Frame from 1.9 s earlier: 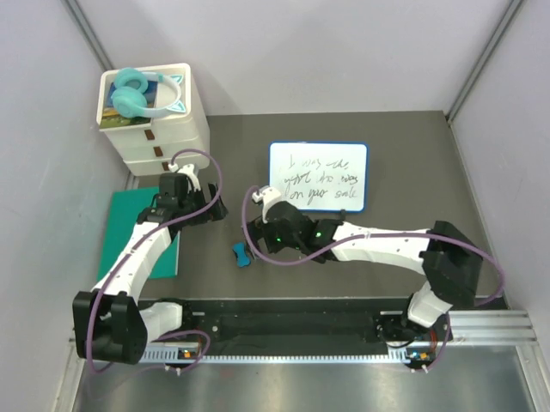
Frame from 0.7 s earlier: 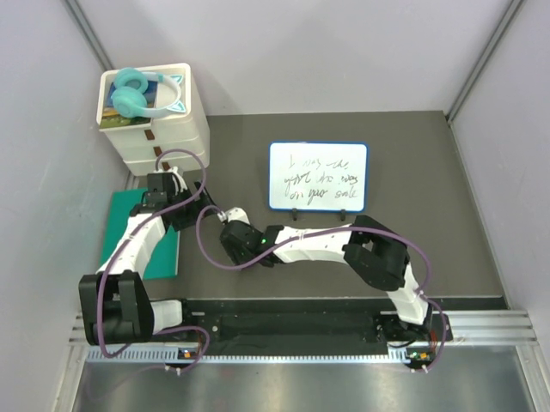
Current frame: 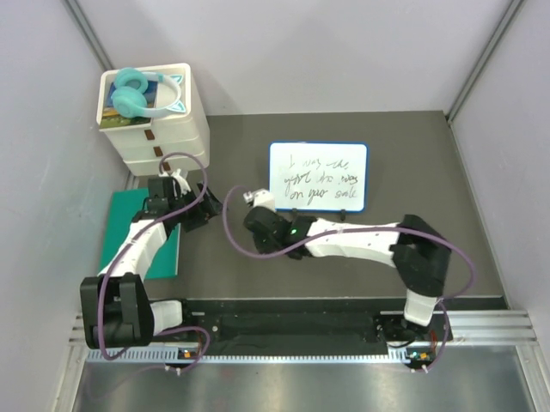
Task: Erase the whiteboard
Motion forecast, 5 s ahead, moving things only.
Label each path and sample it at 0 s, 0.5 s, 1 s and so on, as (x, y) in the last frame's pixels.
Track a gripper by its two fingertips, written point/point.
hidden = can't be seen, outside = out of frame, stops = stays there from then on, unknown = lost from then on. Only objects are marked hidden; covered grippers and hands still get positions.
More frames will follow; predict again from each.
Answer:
blue bone-shaped eraser: hidden (319, 197) (329, 187) (329, 187) (324, 192) (322, 225) (330, 248) (330, 245) (330, 241) (327, 230) hidden
robot's left gripper: (208, 221)/(226, 209) (247, 205)/(261, 201) (267, 190)/(275, 188) (274, 180)/(278, 179) (277, 180)/(278, 180) (276, 182)/(277, 182) (276, 182)/(277, 182) (276, 182)/(277, 182) (276, 183)/(277, 183) (275, 187)/(275, 187) (274, 189)/(274, 189)
robot's right gripper: (261, 239)/(262, 239) (320, 204)/(321, 204) (333, 191)/(334, 191) (332, 191)/(333, 191) (328, 192)/(329, 192) (324, 233)/(324, 233) (321, 244)/(337, 240) (321, 249)/(335, 245) (330, 246)/(331, 245) (318, 197)/(319, 197) (311, 180)/(312, 180)

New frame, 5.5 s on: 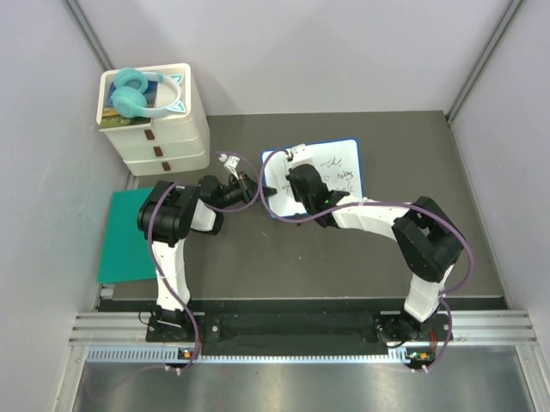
blue bone-shaped eraser: hidden hidden hidden hidden (290, 197) (295, 197) (299, 195) (316, 186) (317, 190) (320, 200) hidden
robot's right gripper: (299, 182)/(300, 182) (290, 187)/(291, 187) (319, 179)/(321, 179) (279, 192)/(281, 192) (284, 192)/(285, 192) (301, 195)/(302, 195) (301, 195)/(302, 194) (320, 185)/(321, 185) (318, 186)/(320, 186) (323, 198)/(324, 198) (320, 198)/(321, 198)

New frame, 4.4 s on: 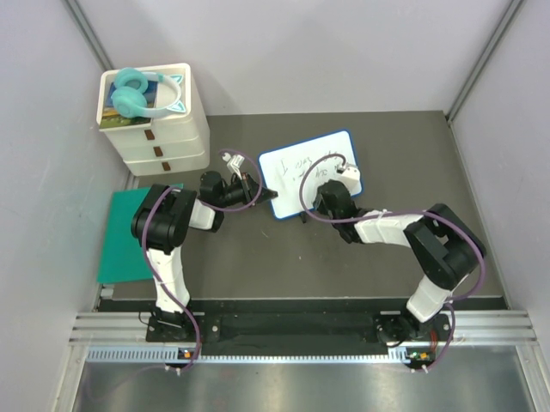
blue bone-shaped eraser: (320, 200) hidden hidden hidden (277, 171) (288, 158) (289, 158) (270, 172) (304, 157) (314, 155) (299, 162)
robot's right gripper: (323, 198)/(324, 198) (320, 198)/(321, 198) (318, 196)/(319, 196) (294, 181)/(296, 181) (275, 172)/(276, 171) (292, 154)/(293, 153) (300, 150)/(301, 150) (265, 176)/(266, 175) (319, 150)/(320, 150) (322, 153)/(323, 153) (296, 167)/(297, 167)

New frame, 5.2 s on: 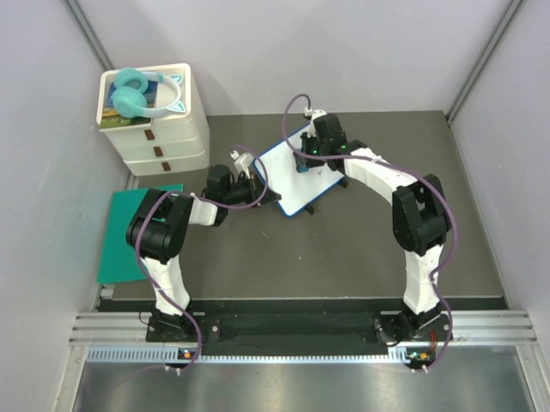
blue bone-shaped eraser: (301, 161) (326, 142) (337, 157) (340, 163) (321, 172) (313, 173) (322, 152) (334, 155) (352, 168) (351, 159) (343, 153)
robot's right gripper: (302, 160)/(303, 160) (327, 142)/(328, 142) (337, 159)/(338, 159) (339, 163)/(340, 164) (317, 173)/(318, 173) (314, 172)/(315, 172) (322, 151)/(324, 151) (334, 152)/(335, 152) (350, 170)/(351, 170) (351, 154)/(352, 154) (324, 142)/(325, 142)

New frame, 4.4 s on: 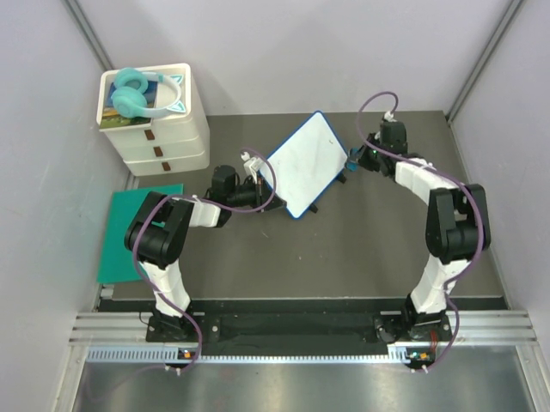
blue bone-shaped eraser: (352, 160) (344, 153) (336, 147) (345, 155) (352, 177) (347, 228) (336, 228) stops
robot's left gripper: (285, 204)/(286, 204) (286, 205)/(286, 205) (286, 205)/(286, 205) (286, 206)/(287, 206) (287, 206)/(287, 207) (287, 206)/(287, 207) (286, 208)/(286, 208) (287, 207)/(287, 208) (285, 208)/(290, 210) (281, 209)/(289, 213) (270, 224)/(279, 226)
robot's right gripper: (352, 160)/(353, 160) (326, 142)/(327, 143) (327, 144)/(328, 144) (344, 154)/(345, 155) (350, 173)/(351, 174) (340, 224)/(356, 229) (341, 204)/(365, 210) (366, 178)/(366, 178) (354, 179)/(354, 179) (348, 172)/(348, 172) (344, 181)/(344, 181)

